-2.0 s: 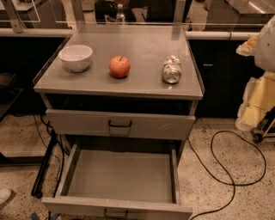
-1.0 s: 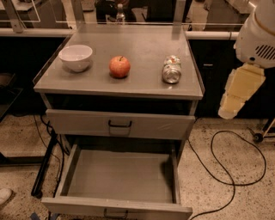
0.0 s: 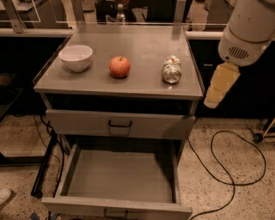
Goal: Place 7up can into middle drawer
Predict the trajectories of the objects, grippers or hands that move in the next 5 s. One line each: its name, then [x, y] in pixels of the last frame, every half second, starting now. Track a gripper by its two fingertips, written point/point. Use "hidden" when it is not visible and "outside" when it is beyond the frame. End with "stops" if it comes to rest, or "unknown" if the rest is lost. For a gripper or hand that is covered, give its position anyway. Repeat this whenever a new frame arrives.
robot gripper with yellow fingers: [210, 106]/[232, 43] [209, 100]/[235, 40] [190, 93]/[220, 38] [185, 89]/[223, 39] [179, 82]/[226, 43] [173, 77]/[226, 47] [167, 75]/[220, 47] [159, 67]/[209, 48] [154, 67]/[201, 49] [148, 68]/[194, 51] [148, 69]/[191, 53]

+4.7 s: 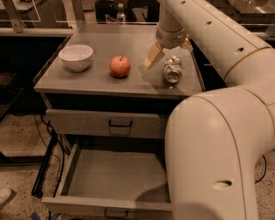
silver 7up can: [172, 70] [172, 70] [172, 70] [173, 69] [175, 69] [177, 69] [183, 66] [188, 63] [188, 66] [191, 72] [198, 86]
robot gripper with yellow fingers: [146, 68]/[191, 51] [149, 70]/[192, 54] [152, 72]/[192, 58] [156, 73]/[190, 61] [163, 73]/[185, 63] [165, 72]/[184, 63] [170, 68]/[189, 58] [174, 65]/[193, 55] [173, 67]/[193, 57] [175, 73]/[195, 63] [181, 86]/[201, 75]

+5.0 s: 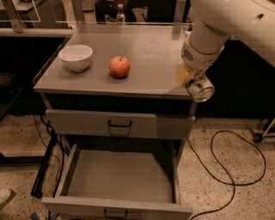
silver 7up can: [198, 86] [196, 98] [194, 110] [190, 123] [181, 137] [171, 151] [169, 157] [167, 160] [160, 168] [154, 176] [149, 179]
robot gripper with yellow fingers: [181, 86]/[201, 75] [178, 98]/[199, 87] [176, 110]/[196, 99] [171, 123]/[191, 112] [163, 137]/[182, 126] [154, 150]/[173, 140] [152, 155]/[170, 146] [150, 159]/[169, 149] [144, 167]/[163, 158] [139, 174]/[157, 166] [134, 177]/[154, 170]

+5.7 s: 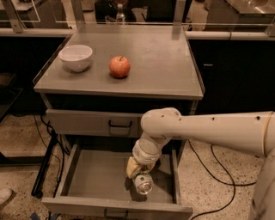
silver 7up can: [142, 181] [141, 181] [141, 181] [140, 181] [139, 180] [139, 180] [139, 178] [139, 177] [138, 179] [139, 182] [139, 186]
robot gripper with yellow fingers: [130, 177]/[150, 171] [130, 177]/[149, 171] [130, 177]/[149, 172] [129, 176]/[149, 172] [129, 176]/[148, 173] [129, 175]/[148, 173] [130, 173]/[149, 172] [130, 172]/[149, 172] [130, 173]/[149, 174] [131, 176]/[150, 178] [132, 181]/[149, 183]

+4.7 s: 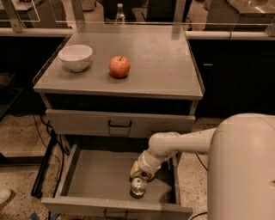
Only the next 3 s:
silver 7up can: [140, 184] [139, 188] [139, 190] [139, 191] [139, 191] [135, 190] [131, 189]
robot gripper with yellow fingers: [132, 179]/[150, 180] [132, 182]/[149, 184] [132, 184]/[150, 187] [132, 185]/[149, 188] [132, 185]/[149, 188] [126, 181]/[154, 188] [121, 176]/[158, 189]

